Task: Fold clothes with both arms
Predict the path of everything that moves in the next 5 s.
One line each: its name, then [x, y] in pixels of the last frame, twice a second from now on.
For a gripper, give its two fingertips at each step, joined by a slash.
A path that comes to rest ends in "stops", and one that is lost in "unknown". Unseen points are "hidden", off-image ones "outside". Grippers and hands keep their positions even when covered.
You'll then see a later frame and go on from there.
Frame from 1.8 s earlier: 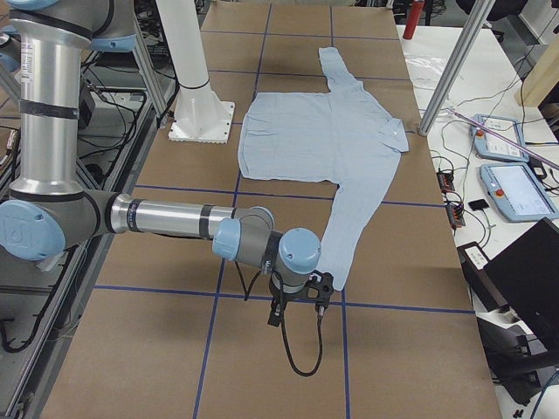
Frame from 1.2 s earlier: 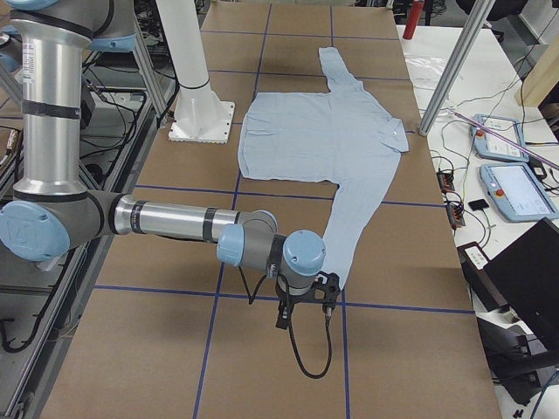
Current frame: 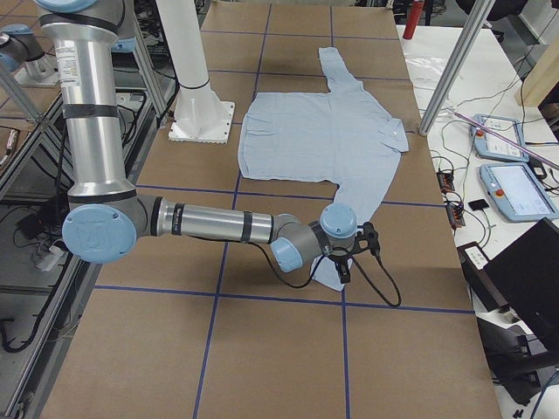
light blue long-sleeved shirt: [328, 149] [328, 149] [328, 149] [328, 149] [328, 148] [328, 147] [327, 145] [326, 141] [325, 137] stops
robot's right gripper: [335, 250]/[342, 276] [327, 261]/[335, 286] [319, 266]/[326, 291] [318, 268]/[324, 287] [320, 275]/[321, 280] [328, 269]/[328, 269] [343, 235]/[343, 235] [353, 167]/[353, 167] [350, 120]/[350, 120] [347, 103]/[347, 103] [345, 101]/[346, 102]

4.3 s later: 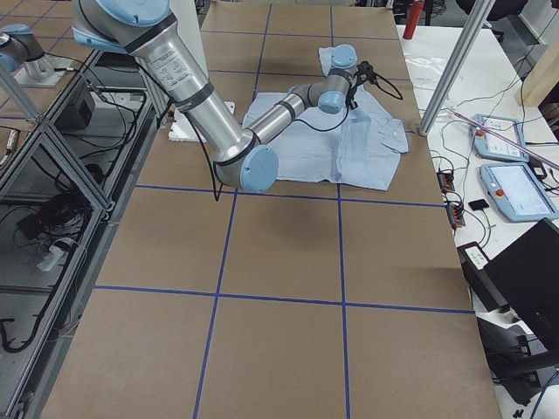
robot's left gripper: outside outside outside outside outside/[334, 3] outside/[334, 3] outside/[334, 3] outside/[334, 3] outside/[334, 3] outside/[334, 6] [336, 15]/[335, 23]
robot's right gripper: [348, 106]/[348, 106] [346, 103]/[346, 103] [340, 91]/[345, 98] [337, 86]/[346, 100] [343, 101]/[349, 115] [343, 113]/[343, 128] [344, 113]/[344, 127] [345, 110]/[345, 124] [340, 100]/[340, 114] [336, 82]/[336, 97] [339, 77]/[339, 90]

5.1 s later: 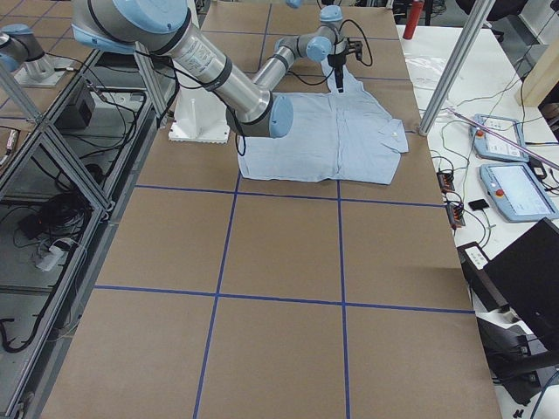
robot's left gripper: [334, 21]/[334, 28] [328, 36]/[330, 44] [329, 41]/[330, 48] [331, 44]/[332, 50] [329, 47]/[330, 53] stops
robot's right gripper: [340, 79]/[341, 93] [341, 96]/[344, 110] [341, 100]/[344, 114] [341, 100]/[344, 114] [341, 101]/[344, 115] stops

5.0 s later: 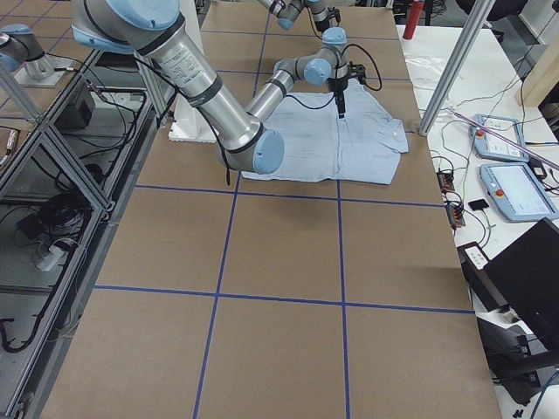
robot's left gripper: [329, 49]/[329, 49] [333, 46]/[333, 46] [345, 48]/[345, 48] [345, 66]/[345, 66] [351, 83]/[351, 83] [356, 93]/[356, 93] [353, 109]/[353, 109] [335, 136]/[335, 136] [326, 134]/[336, 135] [319, 107]/[328, 111] [310, 78]/[316, 82]
robot's right gripper: [338, 104]/[341, 118] [338, 108]/[342, 122] [335, 130]/[340, 146] [329, 162]/[336, 179] [324, 190]/[333, 210] [323, 195]/[331, 216] [324, 195]/[332, 215] [326, 192]/[334, 212] [330, 185]/[338, 205] [322, 165]/[326, 186] [287, 157]/[287, 177]

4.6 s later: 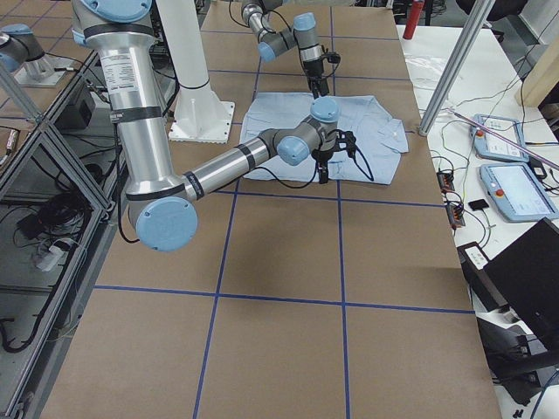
robot's left gripper: [318, 102]/[325, 105] [309, 76]/[315, 80] [307, 72]/[312, 76] [307, 72]/[312, 75] [307, 72]/[312, 75] [307, 72]/[312, 76] [291, 80]/[296, 85] [260, 89]/[264, 96] [258, 89]/[261, 97] stops
robot's right gripper: [318, 162]/[321, 183] [281, 158]/[281, 177] [255, 165]/[253, 182] [250, 172]/[249, 184] [249, 177]/[249, 180] [248, 177]/[248, 180] [250, 171]/[250, 171] [254, 164]/[254, 164] [255, 163]/[255, 163] stops

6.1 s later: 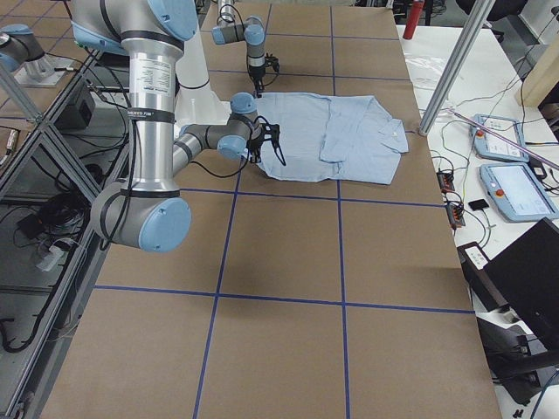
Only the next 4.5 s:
light blue long-sleeved shirt: [326, 137] [327, 137] [329, 137] [330, 137] [330, 137] [333, 137] [338, 137] [343, 137] [349, 137] [353, 137]
robot's left gripper: [259, 97]/[260, 99] [261, 97]/[261, 97] [262, 93]/[262, 93] [264, 92]/[264, 92] [264, 91]/[264, 91] [263, 90]/[263, 90] [273, 82]/[273, 82] [295, 68]/[295, 68] [315, 61]/[315, 61] [334, 66]/[334, 66]
robot's right gripper: [259, 162]/[259, 162] [262, 162]/[262, 162] [265, 161]/[265, 161] [266, 163]/[266, 163] [269, 164]/[269, 164] [270, 163]/[270, 163] [282, 158]/[282, 158] [305, 152]/[305, 152] [326, 146]/[326, 146] [350, 140]/[350, 140]

